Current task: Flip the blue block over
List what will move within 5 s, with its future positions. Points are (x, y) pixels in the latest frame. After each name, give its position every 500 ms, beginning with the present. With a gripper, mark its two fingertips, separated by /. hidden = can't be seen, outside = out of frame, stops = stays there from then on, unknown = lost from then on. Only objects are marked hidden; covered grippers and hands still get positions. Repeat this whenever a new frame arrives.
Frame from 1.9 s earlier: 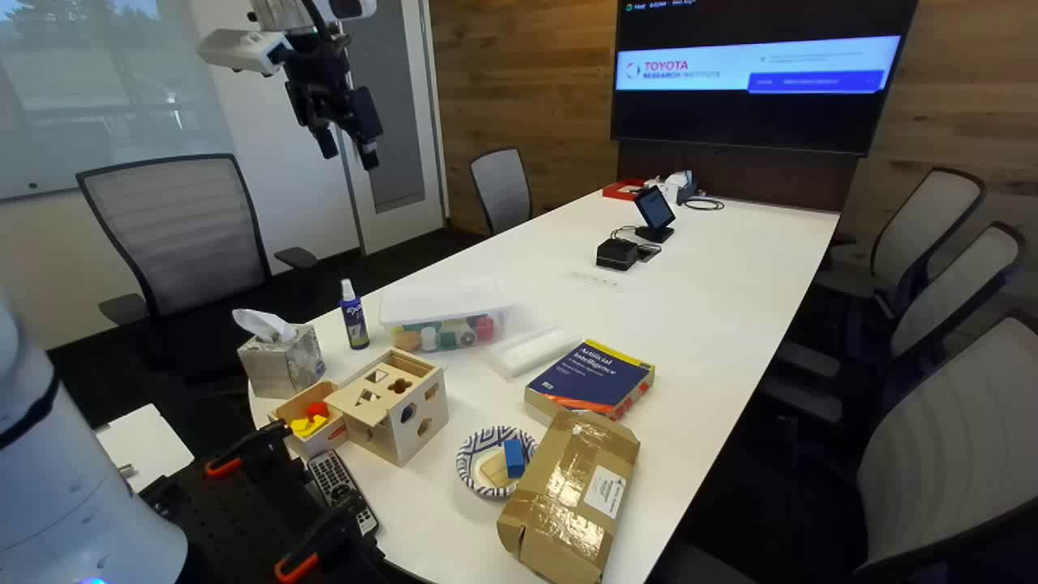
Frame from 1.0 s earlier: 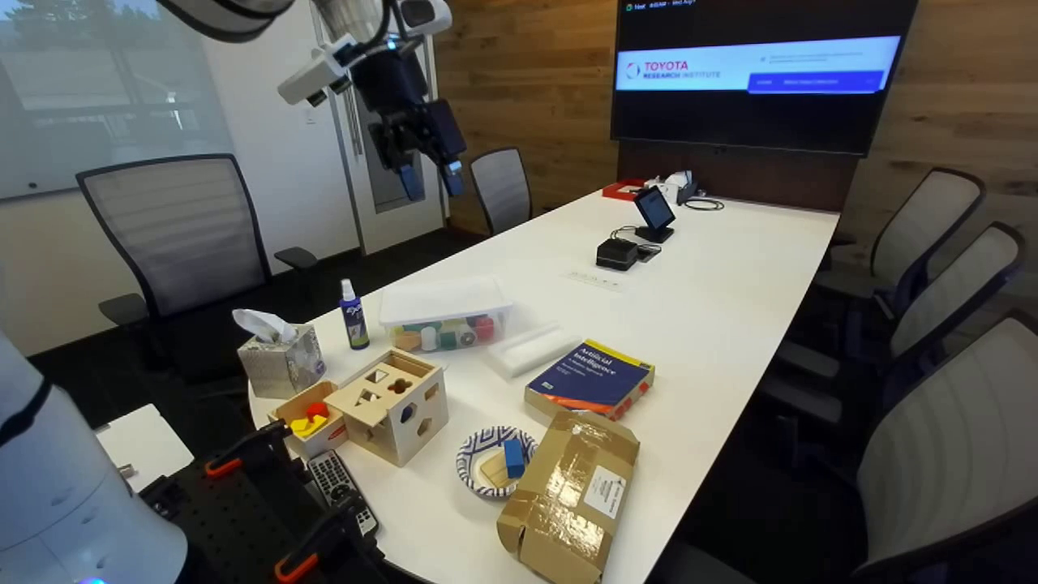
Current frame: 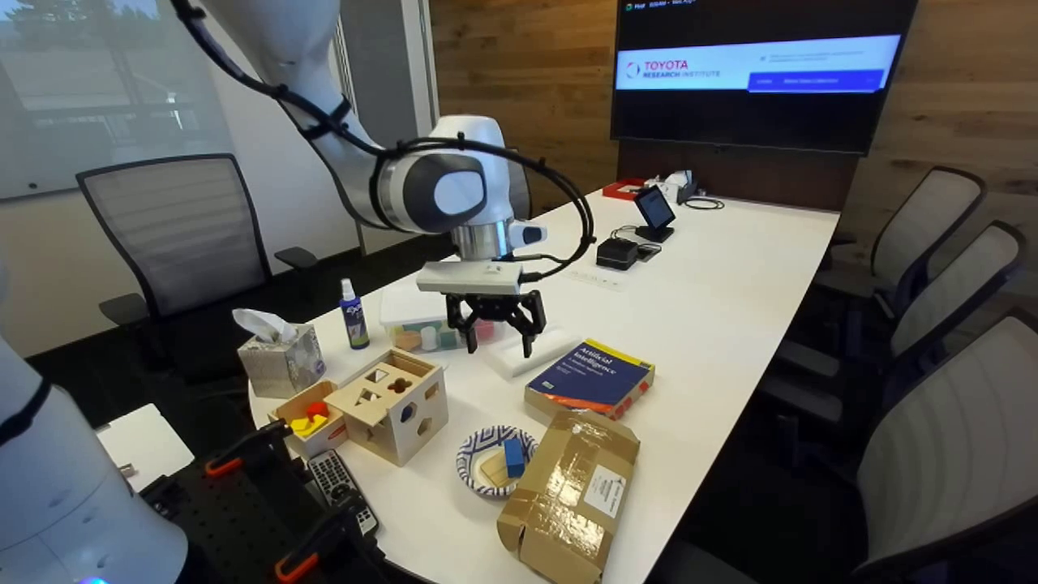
blue block: (514, 457) (514, 457) (514, 457) (514, 457) (514, 457) (514, 457) (509, 457) (508, 453) (504, 450) (486, 427) (489, 429)
gripper: (526, 354)/(475, 351) (505, 409)/(455, 402) (519, 435)/(471, 427) (540, 445)/(493, 436) (535, 452)/(489, 444) (530, 455)/(484, 446) (518, 464)/(479, 455) (516, 462)/(499, 459) (516, 463)/(499, 458) (495, 433)/(475, 429) (498, 435)/(479, 434)

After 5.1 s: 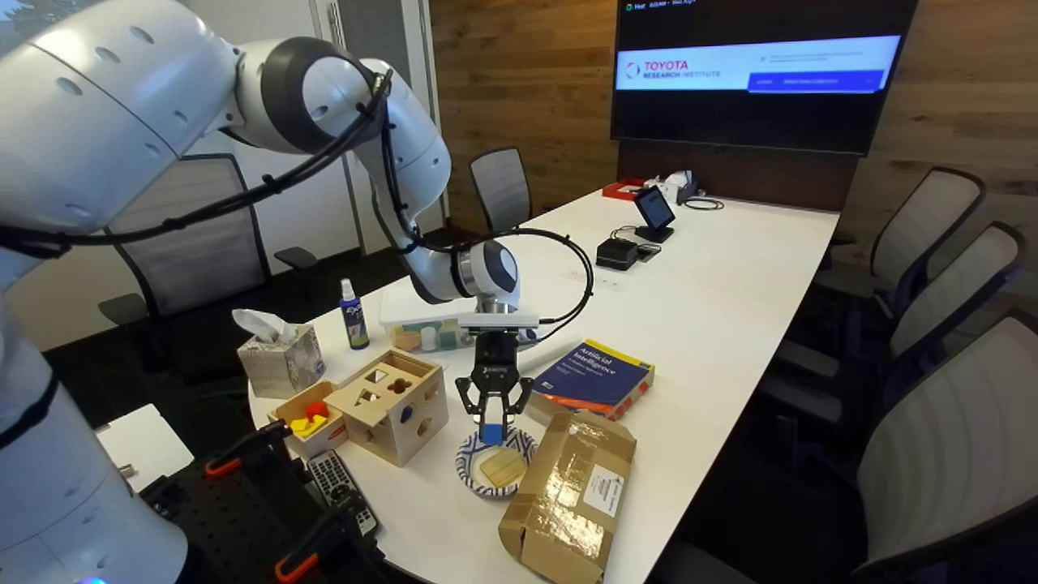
blue block: (491, 432) (496, 439) (499, 445) (500, 450) (503, 453) (503, 456) (503, 457) (496, 457) stops
gripper: (502, 439)/(483, 439) (507, 447)/(488, 448) (506, 451)/(487, 454) (507, 456)/(488, 459) (513, 456)/(495, 459) (514, 459)/(496, 463) (514, 459)/(496, 463) (521, 455)/(487, 462) (527, 449)/(478, 458) (526, 435)/(479, 443) (540, 382)/(493, 388)

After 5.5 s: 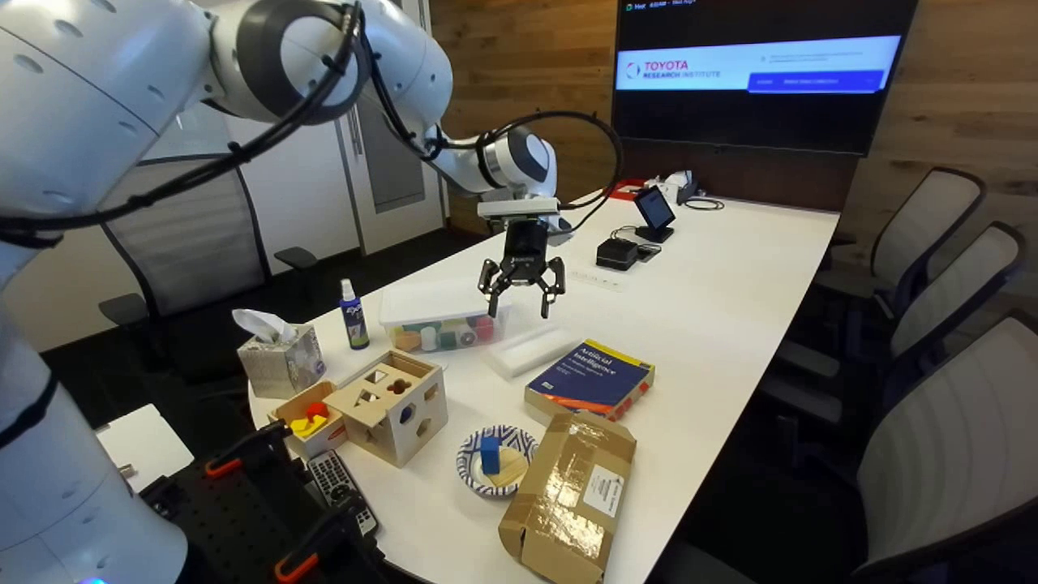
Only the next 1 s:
gripper: (542, 318)/(493, 317) (526, 277)/(482, 268) (524, 267)/(485, 256)

